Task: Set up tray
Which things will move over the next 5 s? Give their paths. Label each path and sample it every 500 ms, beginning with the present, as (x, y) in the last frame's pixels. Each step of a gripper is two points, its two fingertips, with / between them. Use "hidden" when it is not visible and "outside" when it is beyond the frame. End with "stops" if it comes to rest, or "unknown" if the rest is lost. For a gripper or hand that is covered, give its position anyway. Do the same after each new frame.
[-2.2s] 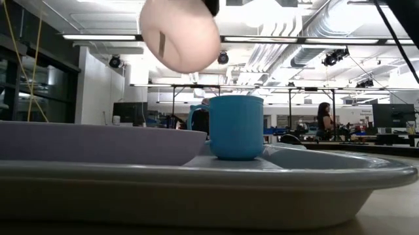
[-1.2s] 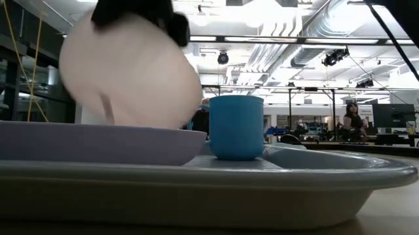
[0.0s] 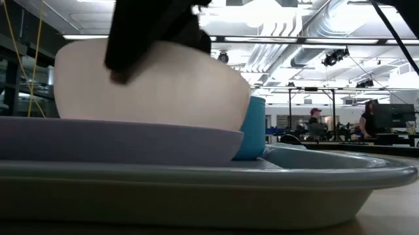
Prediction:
pink bowl: (151, 93) (169, 95) (188, 97) (207, 99) (233, 98) (270, 95) (310, 97) (339, 100) (365, 101) (367, 89) (360, 79)
purple plate: (101, 142) (116, 142) (130, 142) (144, 142) (164, 143) (199, 144) (249, 145) (282, 145) (311, 145) (324, 146) (324, 146)
grey tray: (187, 186) (187, 186) (187, 186) (187, 186) (192, 187) (208, 192) (214, 190) (218, 186) (223, 187) stops
robot's right gripper: (108, 78)/(108, 78) (108, 98)/(108, 98) (144, 113)/(144, 114) (186, 129)/(186, 129) (238, 149)/(238, 149) (315, 195)/(315, 195) (381, 199)/(381, 199) outside outside outside outside

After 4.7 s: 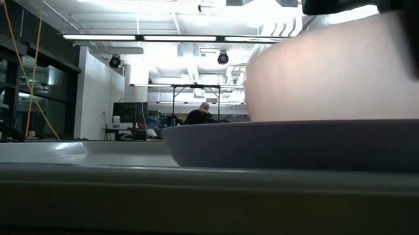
robot's left gripper: outside outside outside outside outside outside outside (97, 4)/outside (97, 1)/outside stops
robot's right gripper: outside outside outside outside outside outside (248, 34)/(255, 35) (274, 61)/(280, 61) (307, 106)/(310, 106) (290, 123)/(293, 125) (286, 124)/(292, 127)

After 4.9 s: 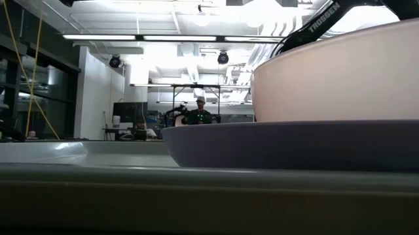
robot's right gripper: (286, 123)/(291, 127) (286, 133)/(293, 137) (287, 142)/(294, 146) (285, 144)/(293, 150) (280, 143)/(288, 150) (278, 144)/(285, 150) (280, 146)/(283, 148) (282, 147)/(282, 147) (285, 138)/(285, 138) (271, 112)/(271, 112) (257, 92)/(257, 93)

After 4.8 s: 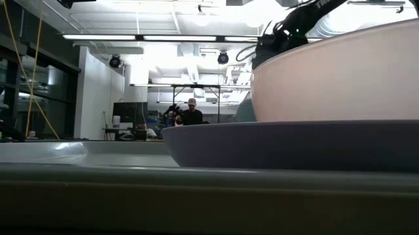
light teal cloth: (254, 116) (231, 82) (209, 48) (169, 36) (118, 38) (66, 41) (37, 40) (23, 37) (36, 72) (7, 23) (33, 62)
robot's right gripper: (262, 100)/(262, 100) (247, 73)/(247, 73) (227, 17)/(227, 17) outside outside outside outside outside outside outside outside

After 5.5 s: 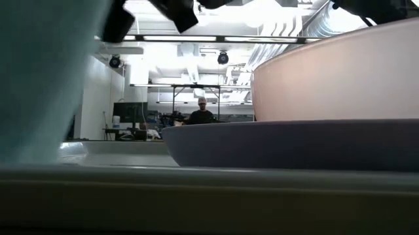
light teal cloth: (43, 82) (86, 101) (82, 121) (30, 63) (66, 85) (92, 101) (104, 113) (92, 98) (102, 118) (91, 149) (88, 155)
robot's right gripper: outside (81, 46)/(81, 46) (92, 77)/(92, 77) outside outside (82, 39)/(82, 39) (114, 56)/(114, 56) (114, 24)/(114, 24) (130, 56)/(130, 57) (147, 59)/(147, 76) (138, 39)/(138, 40)

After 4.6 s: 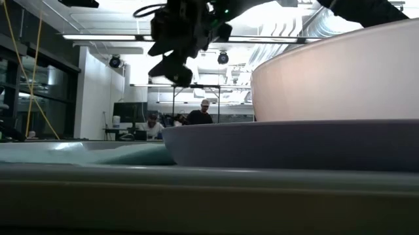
light teal cloth: (88, 155) (88, 155) (88, 155) (88, 155) (88, 155) (88, 155) (88, 155) (89, 155) (90, 155) (94, 154) (111, 149)
robot's left gripper: (99, 6)/(92, 1) (101, 5)/outside outside outside stops
robot's right gripper: (149, 53)/(149, 69) (138, 44)/(138, 44) (139, 96)/(139, 96) (152, 114)/(152, 114) (146, 109)/(153, 116) (147, 127)/(160, 138) (148, 128)/(161, 140) (145, 135)/(158, 146) (143, 141)/(156, 152) (149, 147)/(150, 148) (138, 124)/(138, 124)

